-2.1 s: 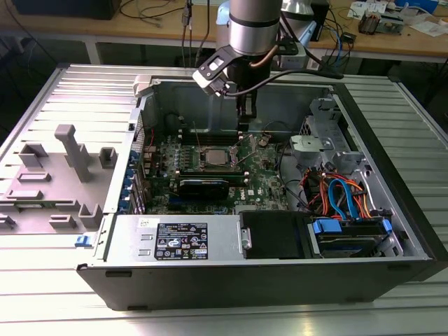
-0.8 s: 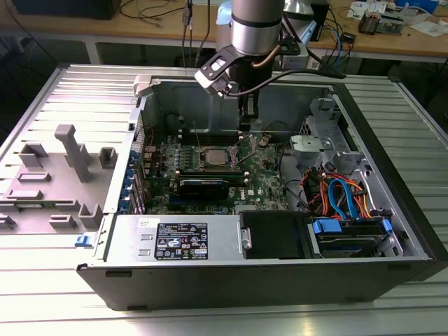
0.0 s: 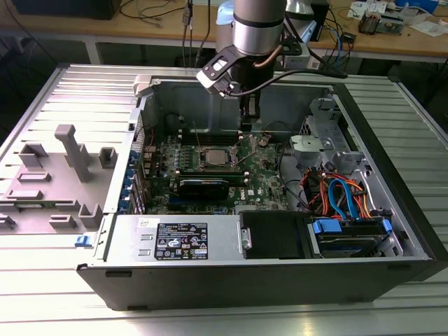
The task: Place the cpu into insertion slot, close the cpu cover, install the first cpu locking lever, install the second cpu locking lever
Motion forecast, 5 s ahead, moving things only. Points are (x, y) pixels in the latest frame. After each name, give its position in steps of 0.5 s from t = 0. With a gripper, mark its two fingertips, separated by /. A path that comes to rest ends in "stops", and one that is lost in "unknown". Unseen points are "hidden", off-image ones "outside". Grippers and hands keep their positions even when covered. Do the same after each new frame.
gripper: (245, 130)/(245, 129) (247, 130)/(247, 130) (254, 130)/(254, 130) (256, 131)/(256, 130) (256, 131)/(256, 130) (256, 131)/(256, 130) (258, 131)/(258, 130) (262, 133)/(262, 132) (262, 135)/(262, 135) (263, 137)/(263, 137) (264, 139)/(264, 139)

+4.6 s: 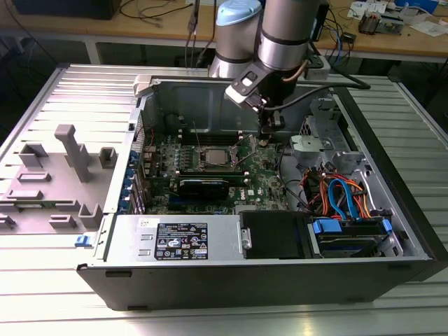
gripper: (263, 138)/(263, 138) (265, 140)/(265, 140) (264, 143)/(264, 143) (262, 144)/(262, 144) (259, 144)/(259, 144) (257, 143)/(257, 143) (253, 143)/(253, 143) stops

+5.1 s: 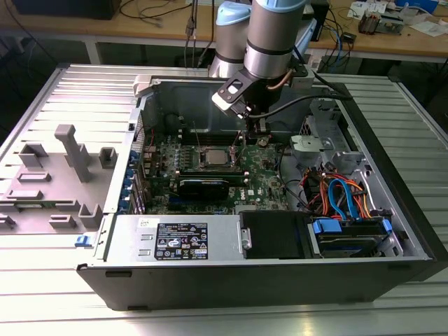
gripper: (250, 143)/(250, 143) (250, 143)/(250, 143) (249, 143)/(249, 143) (248, 143)/(248, 143) (247, 143)/(247, 143) (246, 143)/(246, 143) (244, 143)/(244, 142) stops

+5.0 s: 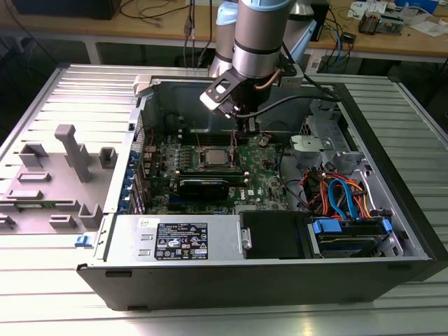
metal CPU cover: (233, 146) (229, 149) (224, 152) (220, 155) stops
gripper: (241, 143)/(241, 142) (241, 143)/(241, 142) (240, 143)/(240, 142) (240, 143)/(240, 142) (240, 143)/(240, 142) (233, 143)/(233, 143) (227, 145)/(227, 145) (225, 145)/(225, 145) (223, 145)/(223, 145) (219, 146)/(219, 145) (218, 146)/(218, 145)

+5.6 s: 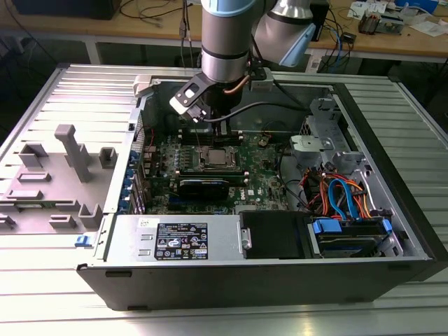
gripper: (218, 146)/(218, 145) (217, 146)/(217, 145) (215, 147)/(215, 146) (211, 149)/(211, 149) (207, 152)/(207, 152) (207, 154)/(206, 154) stops

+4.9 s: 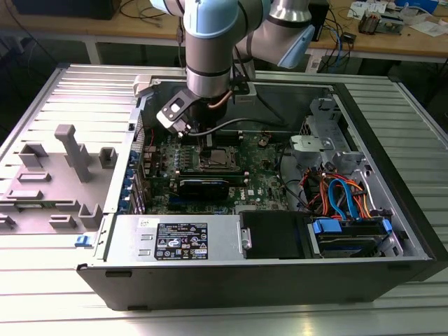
gripper: (206, 155)/(206, 155) (213, 155)/(213, 155) (217, 155)/(217, 155) (218, 155)/(218, 155) (218, 155)/(218, 155) (218, 154)/(218, 154) (218, 153)/(218, 153) (218, 152)/(218, 151) (218, 151)/(218, 151) (218, 149)/(218, 149) (218, 146)/(218, 146)

